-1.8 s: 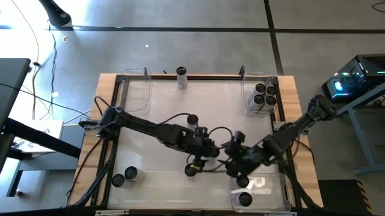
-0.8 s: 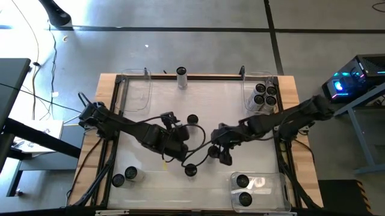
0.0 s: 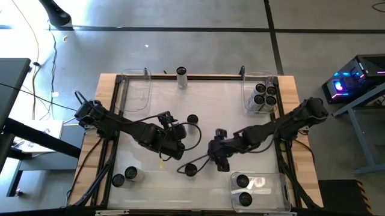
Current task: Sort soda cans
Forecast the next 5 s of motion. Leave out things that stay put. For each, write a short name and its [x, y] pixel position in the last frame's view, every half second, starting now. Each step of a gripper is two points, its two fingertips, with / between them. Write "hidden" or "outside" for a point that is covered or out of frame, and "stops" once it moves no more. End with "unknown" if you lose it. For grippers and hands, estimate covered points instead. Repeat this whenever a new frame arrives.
silver can with black top: [215, 150] [241, 151] [257, 156] [255, 165] [254, 175] [254, 179] [254, 179] hidden hidden hidden hidden
robot's left gripper: [178, 120]/[182, 134] [178, 120]/[182, 134] [178, 120]/[183, 133] [181, 120]/[186, 134] [181, 120]/[186, 134] [180, 122]/[184, 136] [157, 112]/[163, 125] [132, 146]/[134, 160] [106, 167]/[111, 181] [110, 181]/[116, 195] [116, 177]/[122, 191]
robot's right gripper: [210, 160]/[210, 148] [231, 144]/[233, 133] [266, 170]/[268, 158] [258, 183]/[260, 172] [251, 184]/[253, 173] [254, 184]/[258, 168] [249, 177]/[253, 159] [231, 181]/[234, 162] [230, 178]/[231, 160] stops

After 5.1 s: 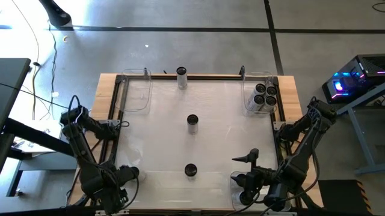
silver can with black top: hidden hidden hidden [142, 147] hidden hidden hidden [209, 148] [208, 149] [207, 150] [228, 137]
robot's left gripper: [116, 177]/[122, 191] [119, 171]/[124, 185] [113, 166]/[118, 177] [131, 142]/[137, 151] [168, 136]/[170, 146] [197, 135]/[195, 146] [205, 139]/[203, 151] [205, 137]/[203, 150] [191, 133]/[189, 146] [182, 131]/[183, 144] [180, 131]/[185, 143]
robot's right gripper: [231, 176]/[232, 159] [231, 177]/[232, 160] [231, 177]/[232, 160] [231, 177]/[232, 160] [231, 180]/[232, 162] [236, 181]/[236, 162] [227, 172]/[229, 155] [221, 162]/[223, 146] [207, 156]/[211, 140] [200, 156]/[205, 142] [217, 138]/[221, 129]

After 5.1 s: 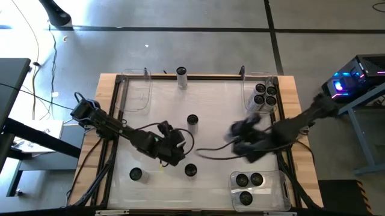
silver can with black top: [254, 179] [254, 179] [254, 179] [248, 177] [248, 178] stops
silver can with black top: [233, 134] [275, 167] [265, 197] [253, 196] [250, 198] [244, 196] stops
silver can with black top: [240, 180] [240, 180] [240, 180] [235, 177] stops
silver can with black top: [242, 197] [242, 197] [242, 197] [236, 194] [235, 194] [231, 193] stops
clear plastic bin: [259, 191] [259, 191] [259, 191] [255, 190] [254, 190] stops
robot's left gripper: [179, 129]/[186, 141] [181, 127]/[187, 138] [182, 125]/[189, 137] [188, 125]/[194, 137] [189, 125]/[195, 137] [189, 126]/[195, 138] [189, 126]/[195, 139] [188, 120]/[193, 134] [184, 93]/[189, 105] [176, 66]/[184, 74] [181, 66]/[189, 73]
robot's right gripper: [228, 134]/[233, 124] [271, 158]/[273, 148] [263, 195]/[265, 183] [251, 199]/[254, 188] [246, 202]/[248, 190] [238, 202]/[241, 186] [239, 206]/[241, 189] [239, 196]/[243, 178] [228, 163]/[233, 147] [214, 147]/[216, 132] [213, 153]/[215, 138]

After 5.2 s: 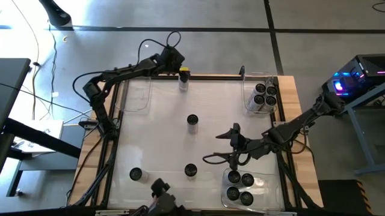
silver can with black top: [183, 80] [182, 80] [182, 80] [164, 85] [146, 90] [132, 95] [130, 100] [128, 103] [128, 104] stops
robot's left gripper: [181, 66]/[189, 73] [180, 65]/[186, 73] [181, 72]/[188, 80] [183, 74]/[188, 81] [165, 72]/[172, 80] [122, 82]/[131, 88] [120, 89]/[129, 93] [123, 93]/[132, 97] [123, 95]/[132, 99] [122, 95]/[132, 99] [144, 79]/[150, 87]

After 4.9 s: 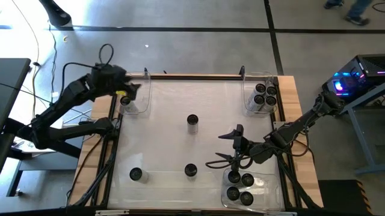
silver can with black top: [192, 124] [192, 124] [192, 124] [192, 125] [187, 122] [162, 108] [142, 98] [140, 101] [139, 104] stops
robot's left gripper: [132, 78]/[141, 84] [178, 97]/[178, 110] [194, 116]/[191, 130] [195, 114]/[195, 127] [196, 116]/[197, 126] [168, 91]/[173, 100] [139, 89]/[147, 95] [134, 94]/[142, 99] [133, 95]/[142, 100] [134, 97]/[143, 102] [133, 100]/[142, 106]

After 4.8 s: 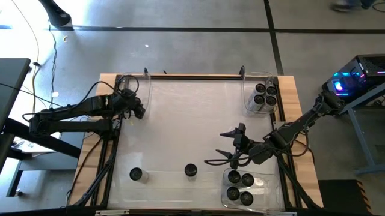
robot's left gripper: [134, 99]/[142, 104] [134, 98]/[144, 105] [137, 88]/[146, 97] [174, 115]/[174, 130] [169, 153]/[166, 168] [136, 164]/[140, 178] [134, 166]/[139, 180] [135, 164]/[140, 178] [134, 163]/[138, 177] [136, 163]/[140, 177] [137, 169]/[140, 180]

